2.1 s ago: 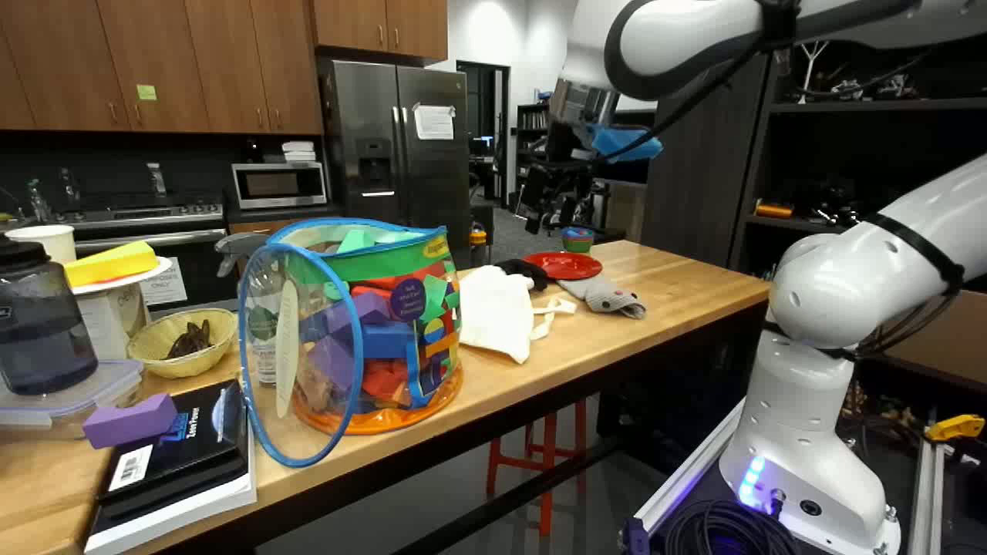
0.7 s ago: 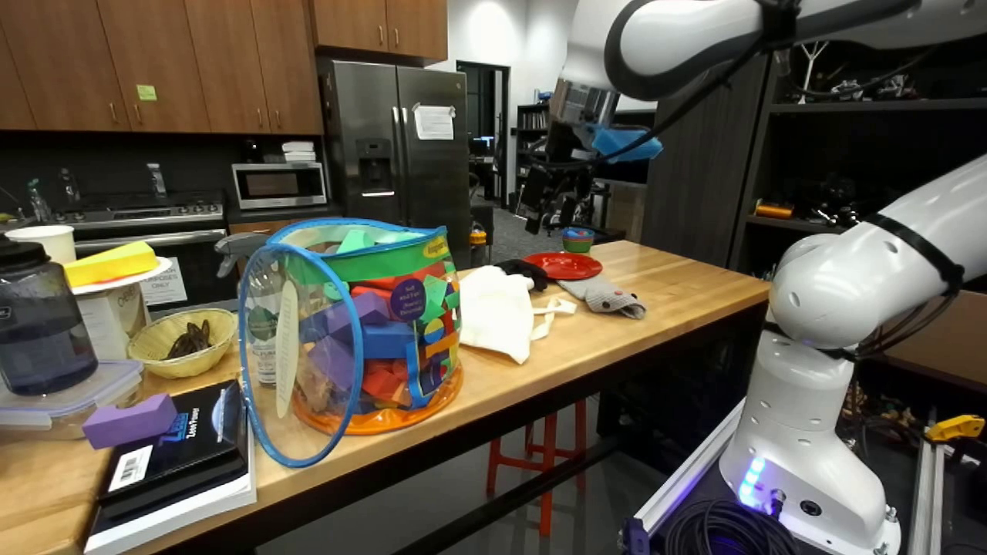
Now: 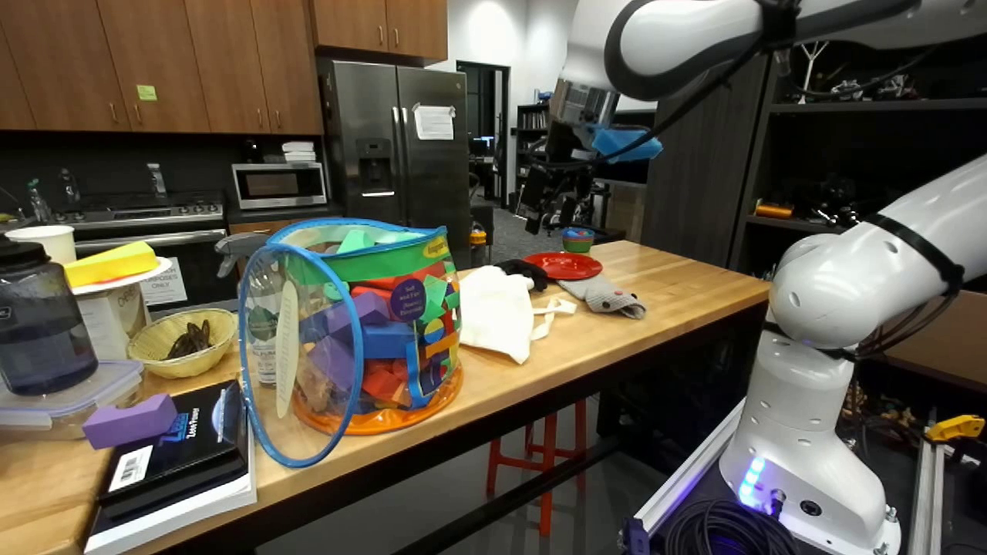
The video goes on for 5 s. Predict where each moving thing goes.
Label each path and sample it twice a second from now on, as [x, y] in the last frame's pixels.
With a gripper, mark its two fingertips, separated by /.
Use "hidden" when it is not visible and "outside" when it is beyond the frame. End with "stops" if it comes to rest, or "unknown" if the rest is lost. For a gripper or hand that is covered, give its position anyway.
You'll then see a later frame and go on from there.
gripper: [562, 226]/[531, 235] [562, 226]/[531, 235] [562, 226]/[531, 235] [562, 226]/[531, 235] [565, 237]/[536, 248] [574, 242]/[547, 252] [585, 237]/[558, 248] [582, 243]/[555, 254] [581, 243]/[554, 253] [581, 243]/[554, 253] [588, 247]/[562, 257]

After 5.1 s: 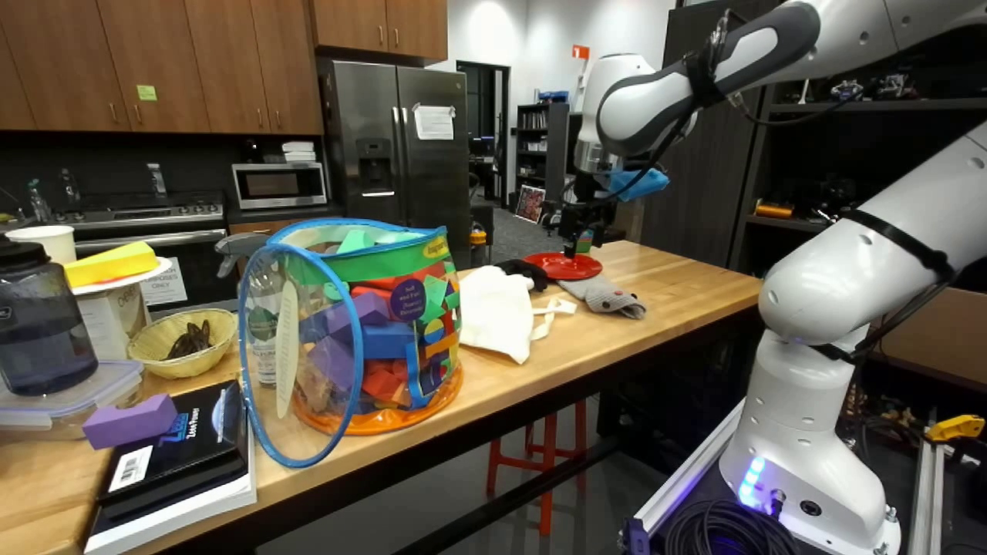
gripper: [593, 248]/[568, 259] [638, 251]/[620, 264] [645, 248]/[625, 260] [645, 255]/[625, 267] [643, 256]/[623, 269] [640, 267]/[620, 279] [635, 275]/[615, 287] [633, 276]/[613, 288] [633, 277]/[613, 290] [632, 293]/[612, 306] [630, 305]/[612, 318]

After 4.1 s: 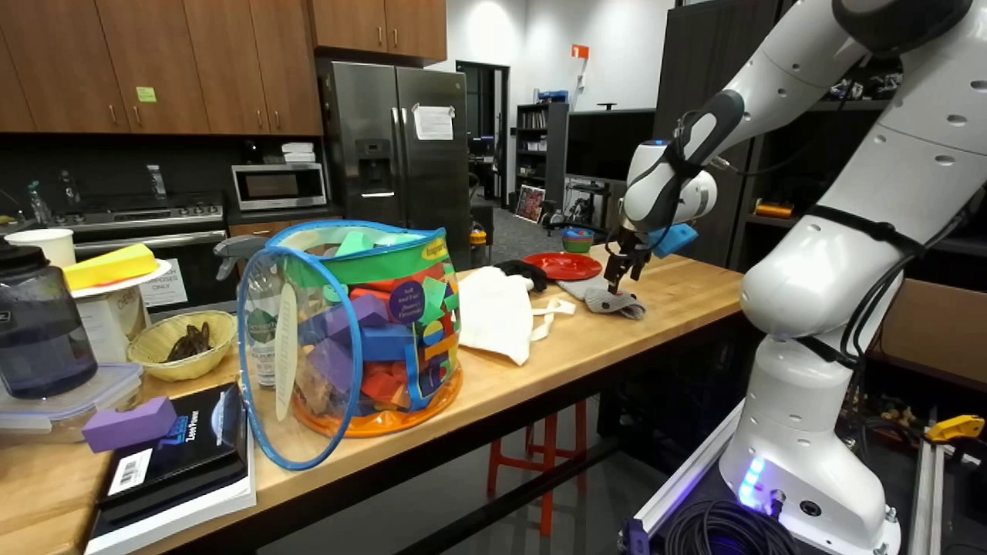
grey cloth: [603, 298] [601, 298] [599, 298] [598, 295] [598, 287] [597, 279] [597, 263] [598, 243] [593, 229] [585, 218] [573, 238]
gripper: [633, 280]/[613, 293] [632, 297]/[612, 310] [628, 306]/[612, 318] [617, 309]/[611, 314] [614, 308]/[612, 310] [619, 288]/[617, 291] [623, 259]/[620, 261] [621, 224]/[617, 226] [616, 202]/[613, 204] [606, 194]/[603, 195] [590, 219]/[587, 220]

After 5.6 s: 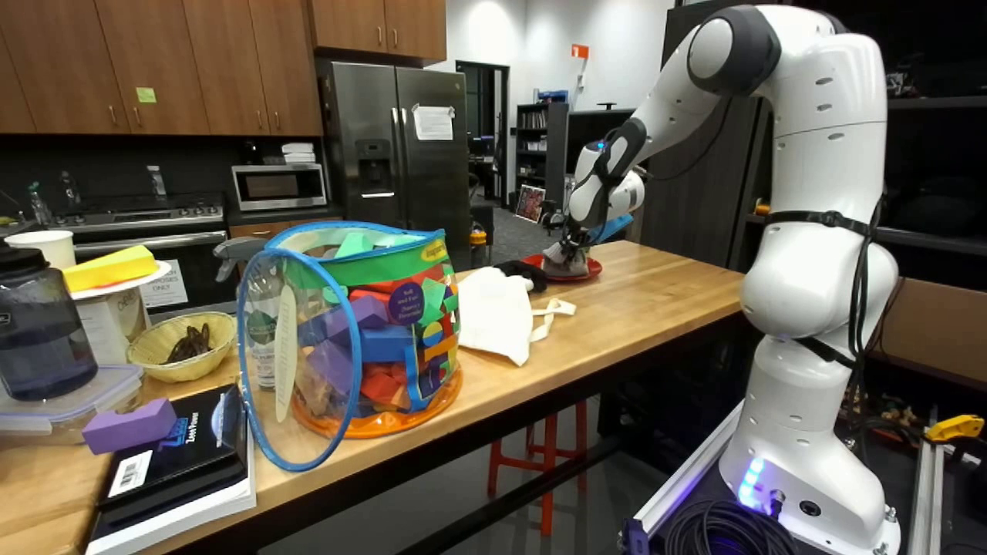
gripper: [575, 257]/[572, 259] [573, 271]/[570, 273] [594, 262]/[591, 264] [600, 243]/[597, 245] [590, 244]/[588, 246] [606, 247]/[603, 249] [607, 240]/[604, 242] [595, 240]/[592, 242] [587, 241]/[584, 244] [597, 247]/[594, 250] [620, 244]/[617, 247]

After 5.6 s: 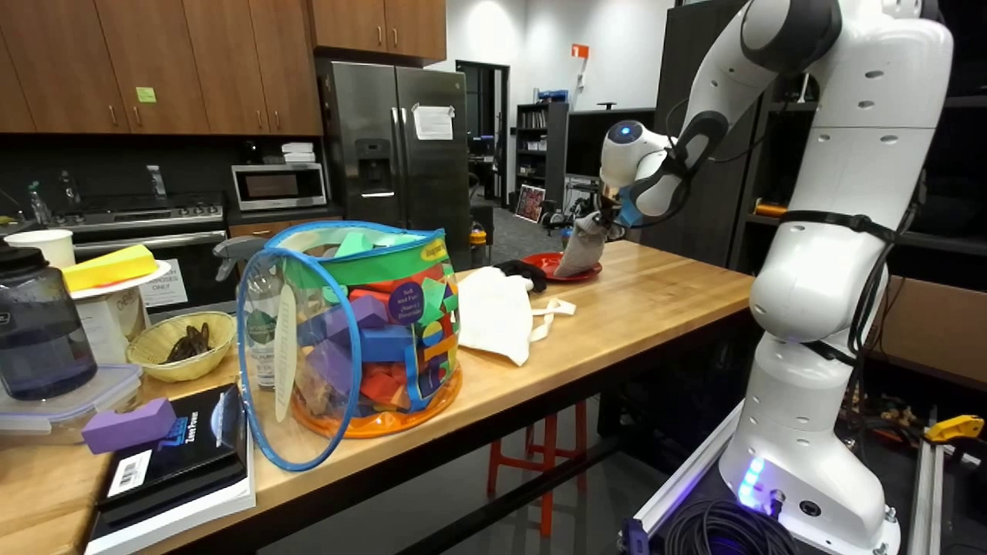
grey cloth: [583, 248] [571, 247] [553, 249] [561, 248] [574, 247] [638, 247] [703, 248] [680, 269] [627, 279] [574, 284] [566, 278]
gripper: [612, 224]/[609, 227] [588, 226]/[585, 229] [560, 233]/[558, 236] [558, 233]/[556, 236] [605, 228]/[603, 231] [674, 217]/[670, 220] [735, 212]/[730, 215] [701, 248]/[697, 251] [637, 266]/[633, 269] [579, 277]/[576, 280] [567, 280]/[564, 283]

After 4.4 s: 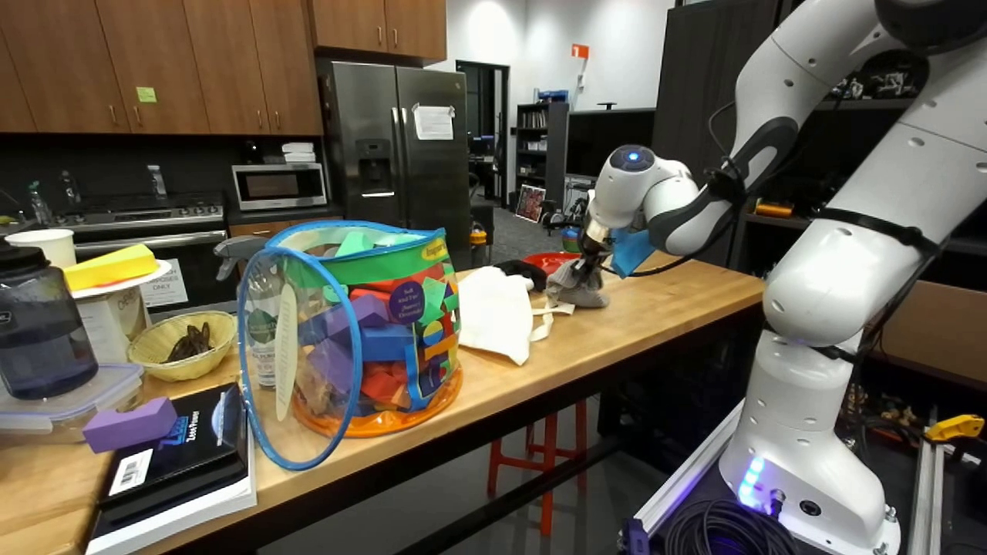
grey cloth: [575, 285] [568, 279] [560, 274] [554, 263] [559, 245] [589, 234] [642, 227] [666, 239] [656, 254] [604, 261] [555, 265]
gripper: [587, 276]/[584, 279] [566, 279]/[563, 282] [569, 273]/[567, 276] [561, 235]/[559, 237] [576, 215]/[573, 217] [615, 207]/[612, 208] [663, 201]/[659, 202] [696, 208]/[692, 210] [682, 227]/[678, 229] [626, 235]/[622, 238] [570, 229]/[567, 232]

